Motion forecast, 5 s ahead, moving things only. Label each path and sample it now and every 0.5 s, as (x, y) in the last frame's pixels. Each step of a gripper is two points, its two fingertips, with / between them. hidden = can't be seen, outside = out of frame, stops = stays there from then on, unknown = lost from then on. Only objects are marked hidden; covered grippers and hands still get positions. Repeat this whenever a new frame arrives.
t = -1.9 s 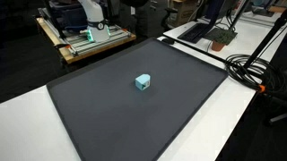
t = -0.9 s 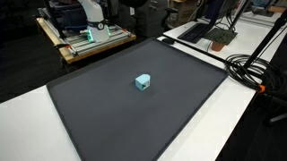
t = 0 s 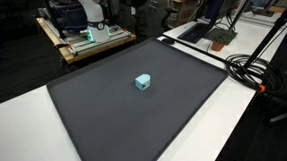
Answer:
gripper: outside/(127, 3) outside/(127, 4) (133, 13)/(136, 17) (144, 37)/(142, 36) (150, 48)/(146, 44) (151, 57)/(144, 54) (150, 69)/(141, 65) (152, 69)/(143, 66) (151, 72)/(141, 68) (153, 77)/(141, 71) (151, 80)/(140, 73)

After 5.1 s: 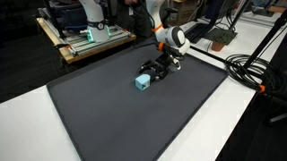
gripper: (151, 81)/(140, 73) (152, 83)/(141, 75) (150, 84)/(143, 79) (150, 84)/(143, 79) (152, 82)/(145, 78) (152, 79)/(145, 75) (151, 79)/(144, 74) (151, 79)/(144, 74) (151, 79)/(144, 74) (151, 79)/(144, 74) (151, 81)/(144, 77)

